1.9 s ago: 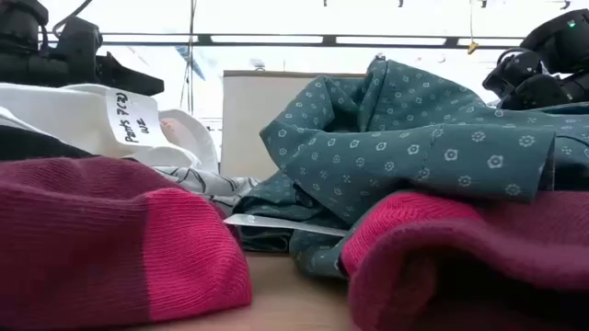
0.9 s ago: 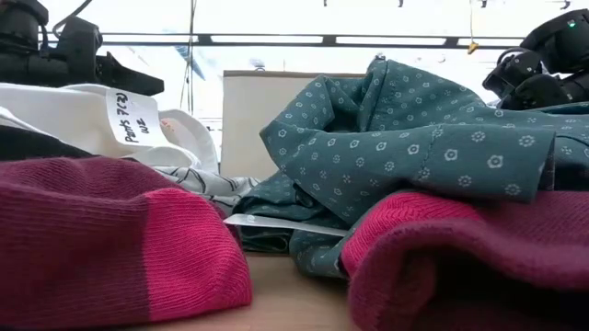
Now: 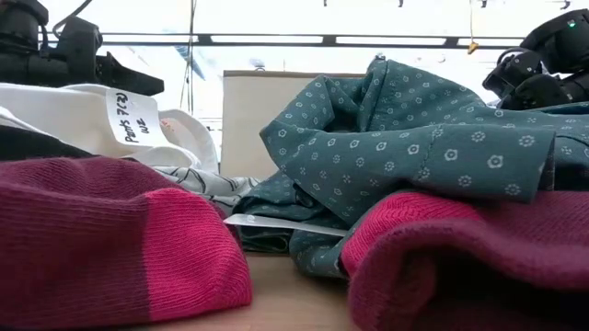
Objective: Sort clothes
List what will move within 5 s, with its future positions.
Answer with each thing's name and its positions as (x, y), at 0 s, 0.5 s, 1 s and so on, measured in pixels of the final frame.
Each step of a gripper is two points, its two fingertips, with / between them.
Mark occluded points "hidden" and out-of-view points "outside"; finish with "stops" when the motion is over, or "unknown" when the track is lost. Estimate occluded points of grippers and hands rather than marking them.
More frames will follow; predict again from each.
blue denim jeans: hidden hidden hidden hidden hidden hidden hidden hidden hidden (156, 103) (175, 79)
robot's left gripper: (163, 88)/(163, 85) (163, 88)/(163, 85) (163, 81)/(163, 75) (155, 40)/(154, 33) (137, 16)/(140, 8) (161, 46)/(166, 36) (142, 113)/(152, 110) (133, 160)/(145, 162) (139, 156)/(139, 156) (166, 58)/(166, 58) outside

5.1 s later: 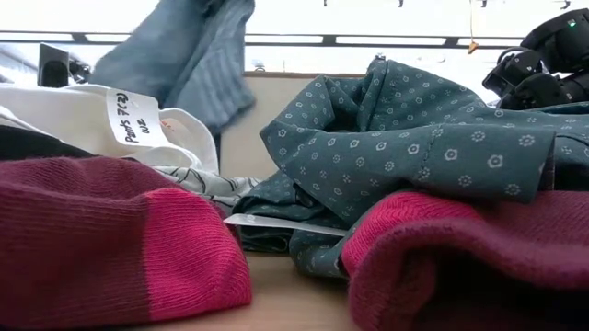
blue denim jeans: (179, 74) (193, 91) (206, 109) (214, 119) (214, 118) (214, 118) (216, 119) (225, 114) (230, 104) stops
robot's left gripper: outside outside (323, 3)/(324, 0) (315, 59)/(321, 48) (262, 5)/outside (204, 27)/(208, 16) (205, 97)/(211, 88) (243, 59)/(243, 59) outside (297, 5)/(297, 5) (237, 9)/(238, 9)

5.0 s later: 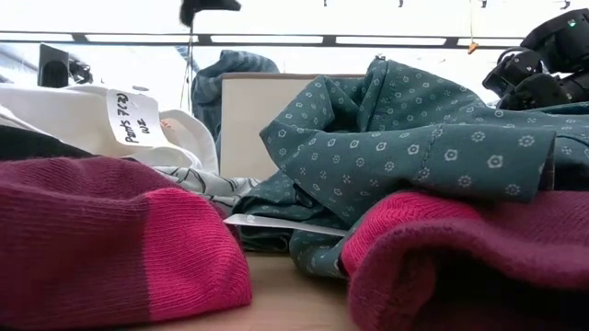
blue denim jeans: (230, 106) (230, 106) (230, 106) (230, 106) (230, 106) (233, 103) (241, 95) (248, 87) (259, 87) (270, 87) (281, 87)
robot's left gripper: (237, 9)/(238, 9) (190, 41)/(190, 40) (184, 71)/(192, 56) (179, 115)/(187, 105) (179, 154)/(189, 147) (201, 164)/(210, 160) (240, 138)/(241, 137) (264, 41)/(264, 41) outside outside (317, 38)/(317, 37)

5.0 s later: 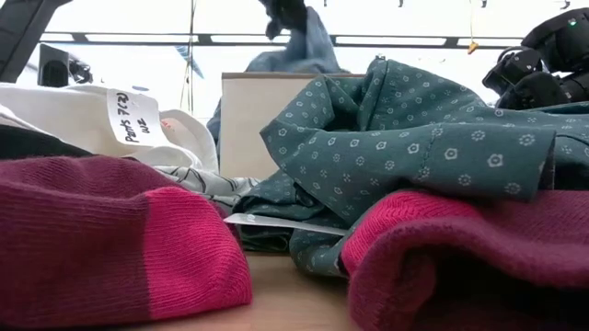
blue denim jeans: (281, 87) (272, 110) (264, 133) (262, 138) (262, 138) hidden (276, 92) (297, 102) hidden hidden hidden
robot's left gripper: (317, 38)/(317, 37) (316, 113)/(321, 108) (293, 39)/(297, 31) (227, 69)/(230, 62) (206, 129)/(211, 125) (237, 129)/(237, 128) (273, 36)/(273, 35) outside (331, 70)/(331, 70) (319, 108)/(321, 104) (309, 85)/(313, 78)

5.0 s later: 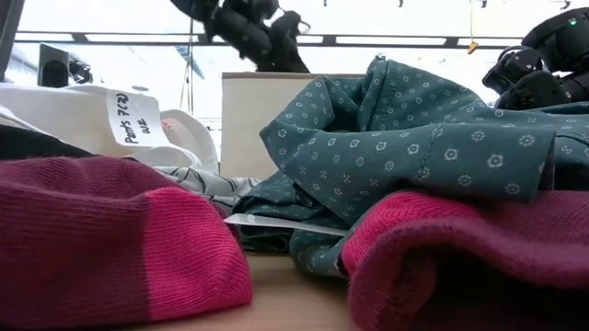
black garment: hidden hidden hidden hidden hidden hidden hidden (184, 133) (214, 99) (255, 64) (305, 41)
robot's left gripper: (309, 85)/(313, 78) (252, 19)/(254, 11) (186, 101)/(192, 97) (178, 168)/(185, 166) (171, 189)/(178, 188) (161, 192)/(165, 192) (161, 182)/(161, 182) (185, 108)/(185, 108) (218, 13)/(218, 13) outside outside

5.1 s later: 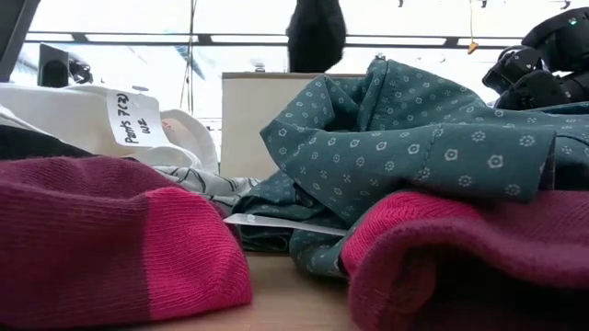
black garment: (315, 37) (324, 50) hidden hidden hidden hidden hidden hidden hidden hidden hidden
robot's left gripper: outside (307, 28)/(307, 28) (298, 130)/(302, 128) (296, 121)/(303, 113) (267, 46)/(273, 38) (257, 78)/(262, 70) (218, 46)/(223, 39) (160, 111)/(167, 107) (144, 190)/(155, 189) (160, 185)/(161, 185) (190, 64)/(191, 64)

